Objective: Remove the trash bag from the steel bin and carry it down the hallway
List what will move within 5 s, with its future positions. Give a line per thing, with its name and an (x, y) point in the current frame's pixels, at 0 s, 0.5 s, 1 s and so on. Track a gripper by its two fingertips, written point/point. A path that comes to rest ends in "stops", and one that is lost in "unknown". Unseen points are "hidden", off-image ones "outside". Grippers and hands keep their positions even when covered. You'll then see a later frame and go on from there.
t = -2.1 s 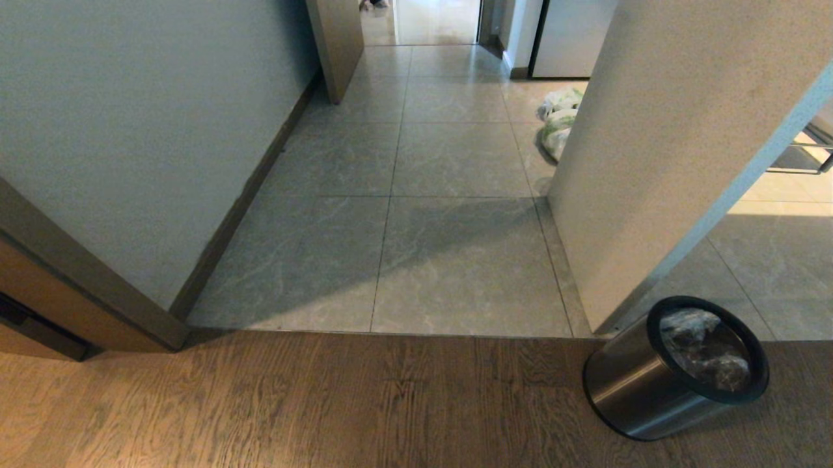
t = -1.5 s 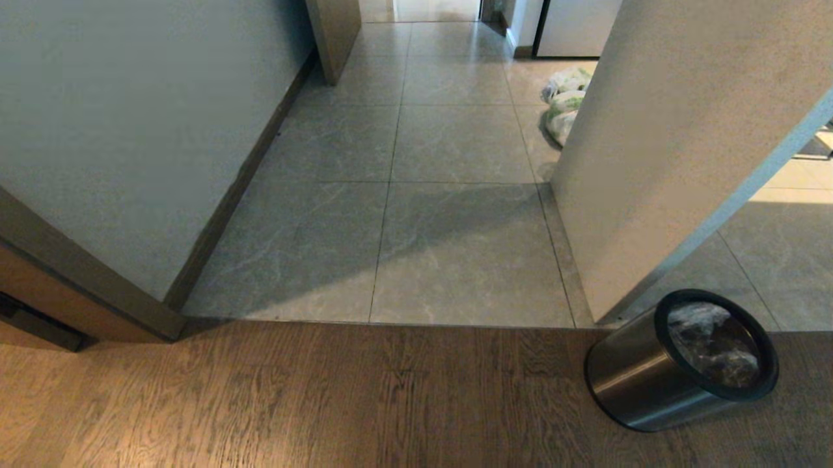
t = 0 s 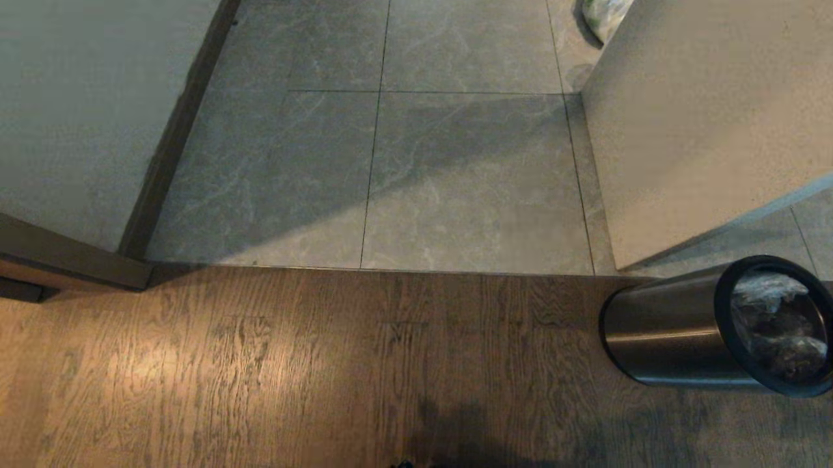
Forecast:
translucent plastic trash bag: (764, 326) (768, 326) (768, 326) (768, 326) (768, 326) (768, 326) (768, 326) (768, 326) (767, 328) (762, 338) (754, 341)
right gripper: outside outside outside (768, 364)/(817, 387) (718, 335)/(772, 363) (699, 310)/(761, 345) (683, 293)/(747, 325) (667, 291)/(736, 317) (661, 293)/(729, 315) (680, 300)/(708, 308) (685, 292)/(702, 299)

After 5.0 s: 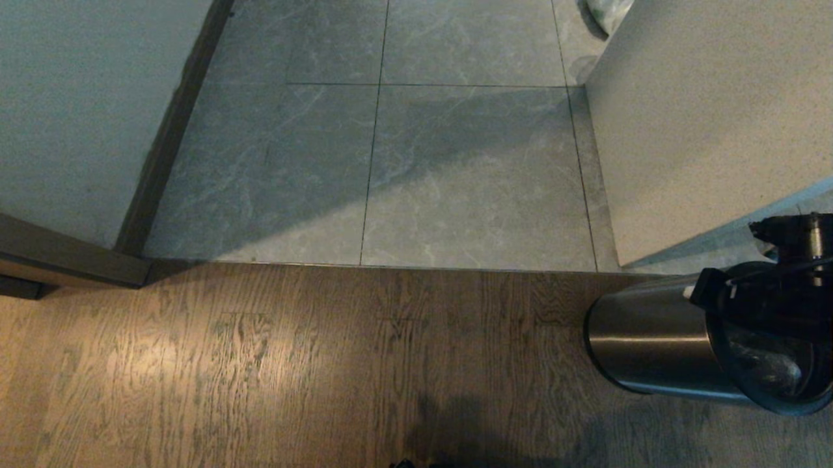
steel bin outer sleeve with black rim: (720, 339) (729, 325) (757, 300) (778, 291) (794, 294) (812, 325) (821, 369) (821, 407) (819, 420) (827, 438) hidden
steel inner bin with black base: (699, 339) (689, 329) (682, 319) stops
translucent plastic trash bag: (754, 341) hidden hidden hidden hidden (720, 312) stops
right gripper: (685, 292)/(702, 299) (709, 278)/(726, 285) (763, 249)/(780, 258) outside outside outside outside outside outside outside outside

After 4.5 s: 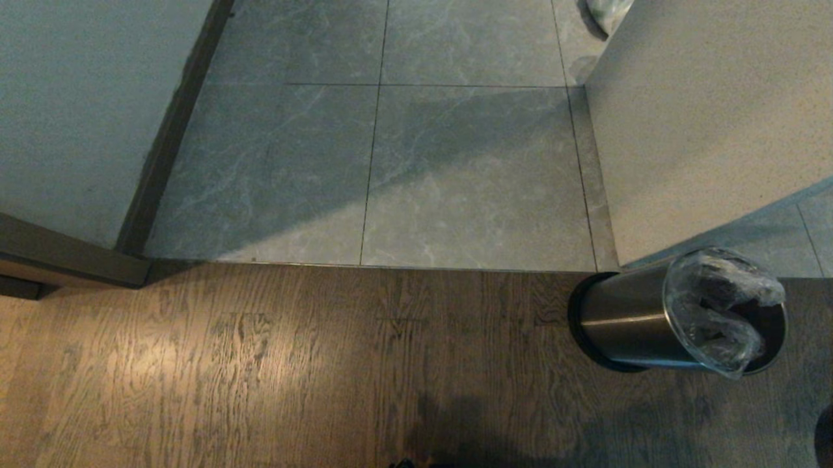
steel bin outer sleeve with black rim: (828, 439) hidden hidden hidden hidden (809, 339) (806, 305) (806, 309) (806, 311) (805, 317) (804, 320)

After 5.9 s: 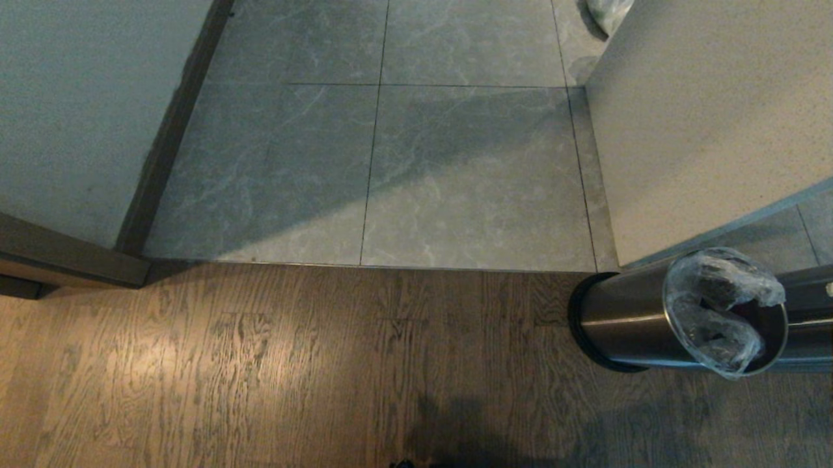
translucent plastic trash bag: (720, 312) (720, 312) (720, 312) (720, 312) (720, 312) (719, 312) (717, 313) (718, 317) (721, 325) (723, 331) (725, 338)
right gripper: (827, 289)/(832, 296) (794, 284)/(803, 291) (762, 280)/(774, 286) (734, 277)/(749, 282) (718, 279)/(737, 284) (707, 280)/(724, 284) (698, 280)/(710, 284) (704, 291)/(713, 293) (725, 311)/(734, 314) (732, 330)/(741, 332) (730, 348)/(740, 348)

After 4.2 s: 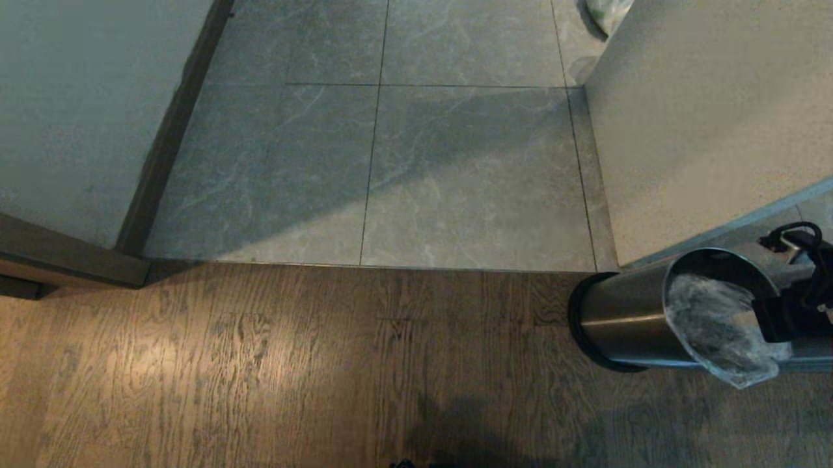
translucent plastic trash bag: (722, 328) (724, 334) (726, 341) (722, 339) (716, 334) (713, 331) (710, 329) (708, 326) (707, 322) (712, 312) (721, 300)
right gripper: (734, 320)/(742, 322) (731, 337)/(741, 338) (729, 354)/(740, 354) (719, 356)/(738, 355) (705, 350)/(735, 348) (696, 347)/(729, 346) (690, 343)/(720, 343) (692, 342)/(712, 342) (700, 340)/(707, 340) (708, 325)/(716, 326) (736, 298)/(744, 300)

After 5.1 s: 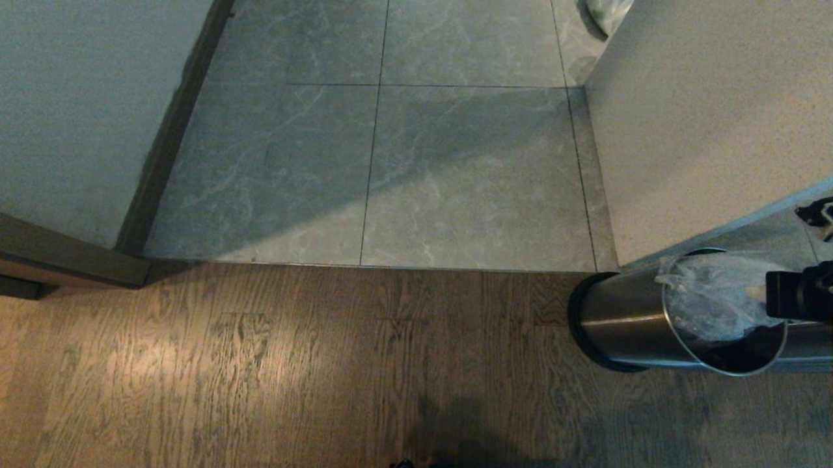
translucent plastic trash bag: (725, 298) (748, 289) (762, 293) (768, 352) (769, 378) (771, 382) stops
right gripper: (746, 292)/(754, 295) (787, 283)/(795, 287) outside outside outside outside outside outside outside outside outside

